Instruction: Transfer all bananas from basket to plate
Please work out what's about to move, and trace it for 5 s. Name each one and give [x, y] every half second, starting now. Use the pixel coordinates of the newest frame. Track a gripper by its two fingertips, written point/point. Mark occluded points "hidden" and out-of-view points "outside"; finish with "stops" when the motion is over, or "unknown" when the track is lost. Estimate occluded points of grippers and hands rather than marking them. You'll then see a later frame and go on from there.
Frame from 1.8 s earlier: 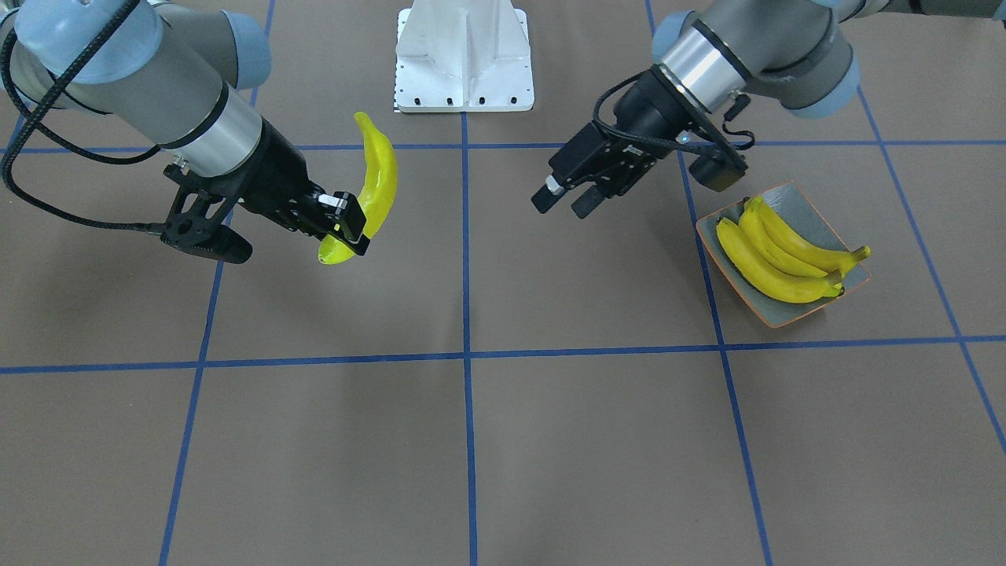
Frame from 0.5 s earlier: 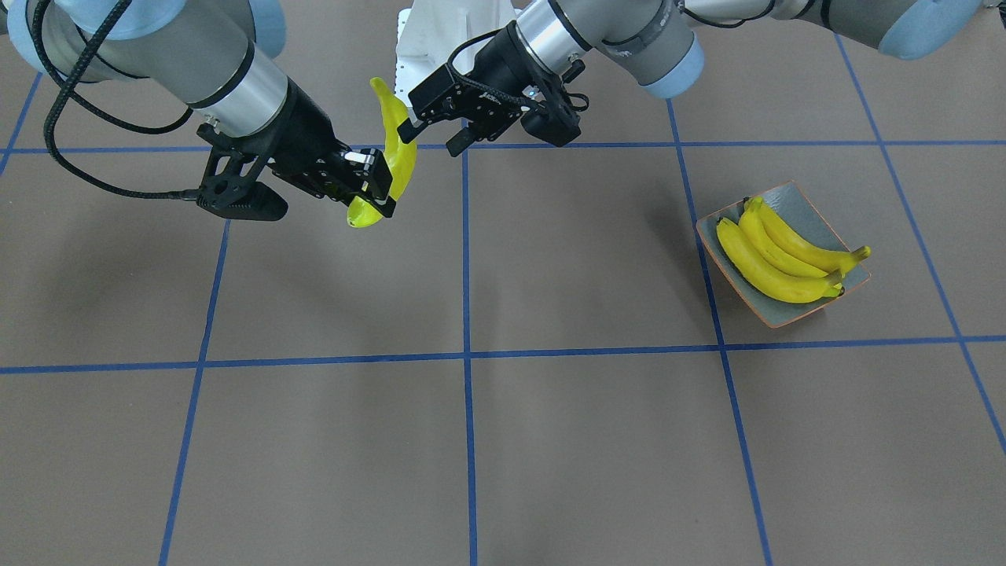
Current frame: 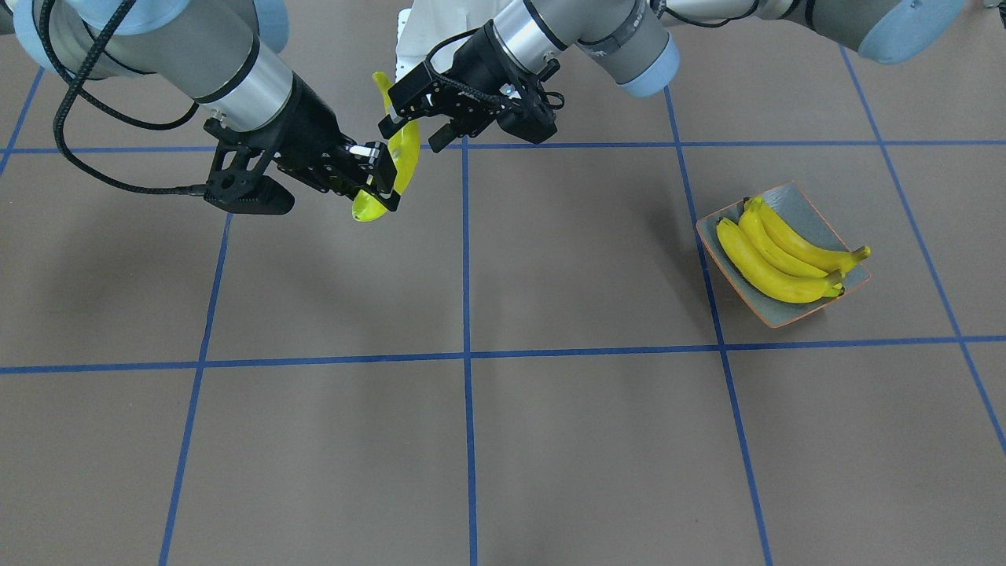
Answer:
bright yellow banana: [396, 148] [396, 146] [396, 145] [396, 144] [443, 155] [548, 181] [689, 195] [802, 198] [840, 201] [843, 214] [845, 228]
robot's left gripper: [429, 147]/[383, 132] [420, 142]/[375, 128] [402, 141]/[377, 134] [400, 139]/[380, 133] [407, 146]/[388, 141] [498, 171]/[481, 171] [682, 181]/[671, 187] [782, 179]/[781, 192] [807, 181]/[803, 194] [827, 183]/[812, 191] [847, 207]/[827, 213]
robot's right gripper: [398, 206]/[374, 206] [399, 204]/[374, 204] [397, 201]/[373, 201] [403, 196]/[361, 197] [402, 180]/[344, 184] [337, 196]/[281, 196] [247, 252]/[190, 249] [175, 292]/[112, 291] [159, 304]/[93, 305] stops

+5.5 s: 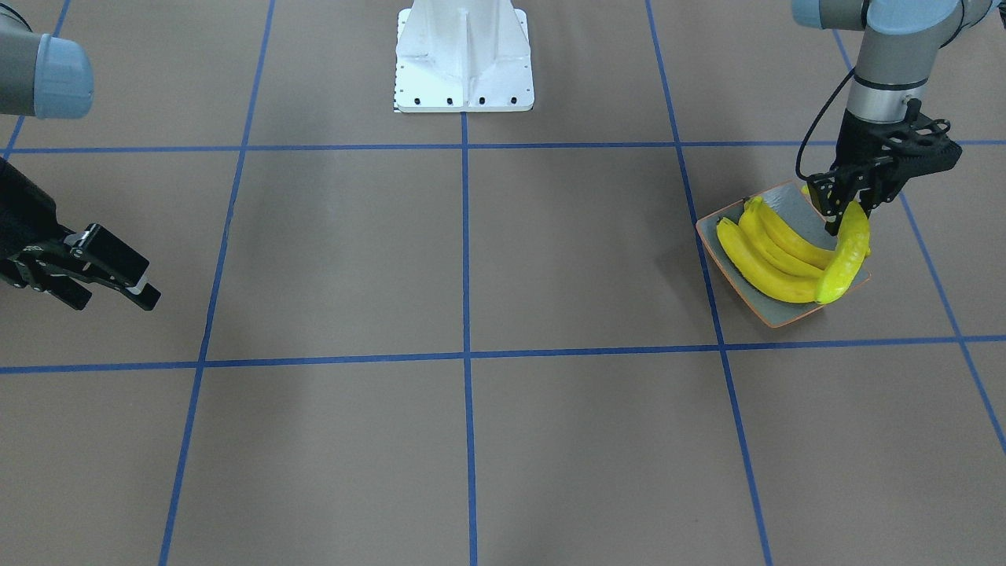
bright yellow banana: [844, 247] [812, 243] [793, 241] stops
robot's left gripper: [855, 229]/[831, 234] [816, 228]/[792, 230] [816, 227]/[792, 228] [818, 229]/[791, 230] [834, 220]/[775, 220] [926, 224]/[856, 220] outside/[987, 214] outside outside outside outside
robot's right gripper: [156, 306]/[91, 307] [153, 307]/[89, 307] [151, 306]/[87, 306] [151, 306]/[87, 305] [146, 307]/[82, 306] [57, 319]/outside outside outside outside outside outside

